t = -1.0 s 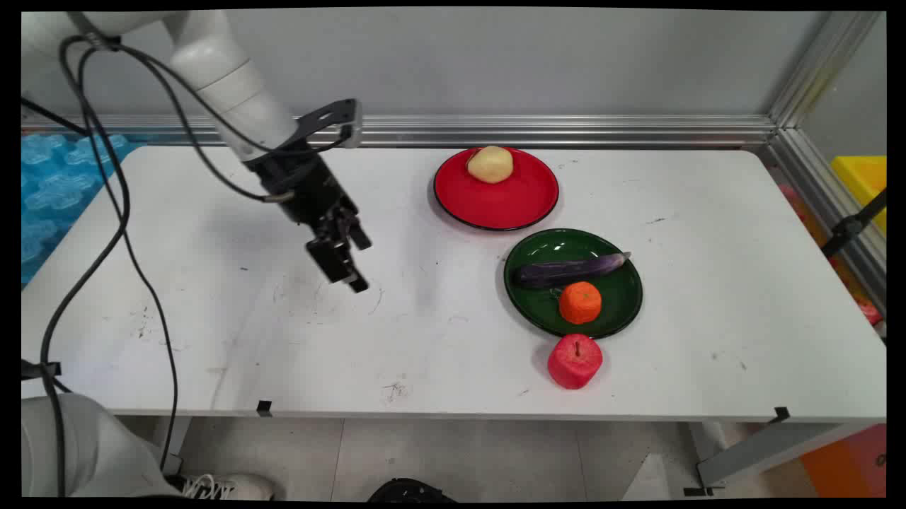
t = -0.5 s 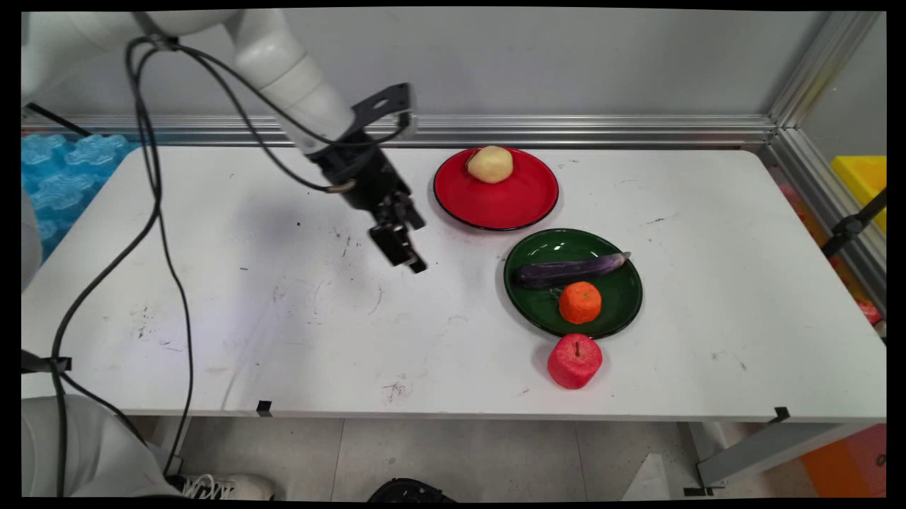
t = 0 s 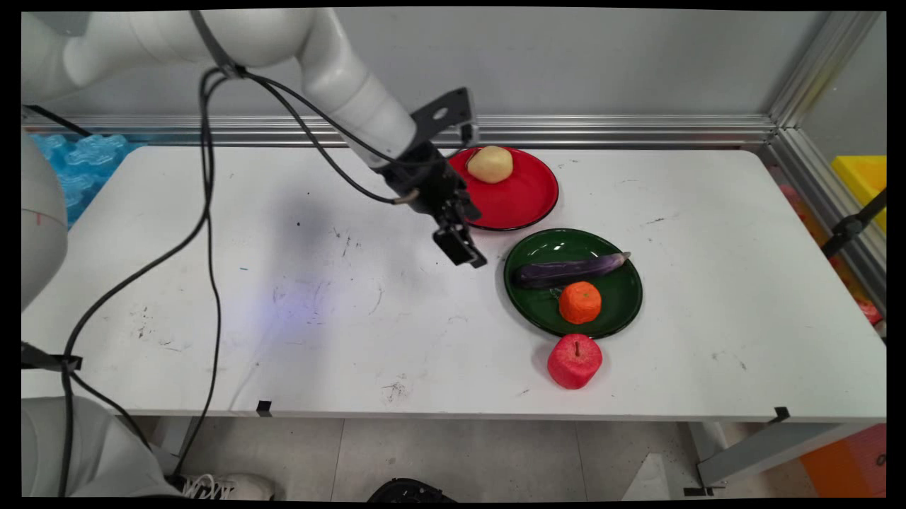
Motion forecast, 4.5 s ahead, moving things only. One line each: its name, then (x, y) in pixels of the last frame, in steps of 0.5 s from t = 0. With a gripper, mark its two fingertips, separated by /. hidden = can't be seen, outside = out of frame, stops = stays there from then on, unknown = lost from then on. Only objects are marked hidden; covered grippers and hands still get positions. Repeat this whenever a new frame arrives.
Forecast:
purple eggplant: (569, 270) (569, 270) (569, 270) (570, 270) (572, 270) (574, 263) (555, 242) (526, 213) (509, 195) (502, 193)
black robot gripper: (480, 263)/(476, 216) (505, 275)/(500, 230) (529, 287)/(525, 243) (535, 288)/(532, 254) (540, 288)/(538, 264) (541, 279)/(539, 258) (521, 257)/(520, 235) (492, 226)/(492, 206) (476, 207)/(476, 189) (471, 205)/(471, 187)

